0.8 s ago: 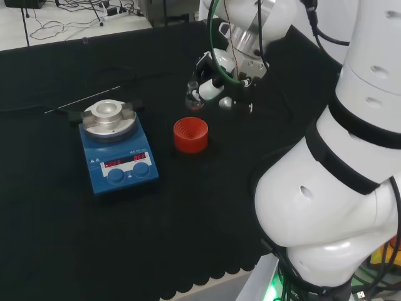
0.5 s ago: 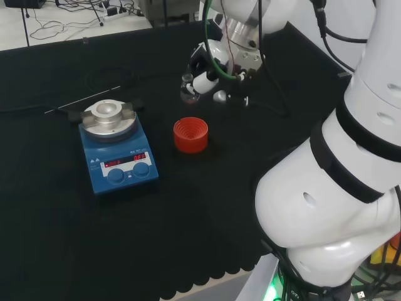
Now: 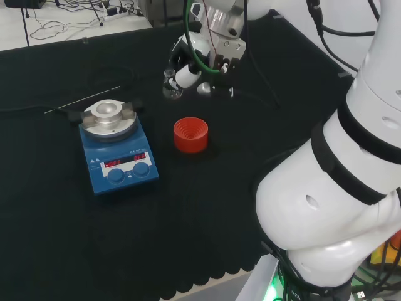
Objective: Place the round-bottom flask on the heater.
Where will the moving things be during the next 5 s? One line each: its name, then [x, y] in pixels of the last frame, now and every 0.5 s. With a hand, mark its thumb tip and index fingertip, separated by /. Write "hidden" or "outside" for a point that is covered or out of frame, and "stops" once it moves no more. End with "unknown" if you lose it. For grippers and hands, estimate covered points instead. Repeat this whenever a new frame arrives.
clear glass round-bottom flask: [172, 85] [152, 89] [116, 94] [110, 90] [110, 94] [110, 97] [109, 98] [109, 100] [108, 102] stops
white and black robot hand: [172, 82]/[171, 72] [153, 85]/[150, 75] [117, 89]/[115, 80] [110, 85]/[108, 76] [110, 87]/[108, 79] [110, 90]/[108, 82] [110, 91]/[107, 83] [110, 93]/[107, 85] [108, 94]/[105, 86] [105, 96]/[101, 85] [105, 93]/[98, 75]

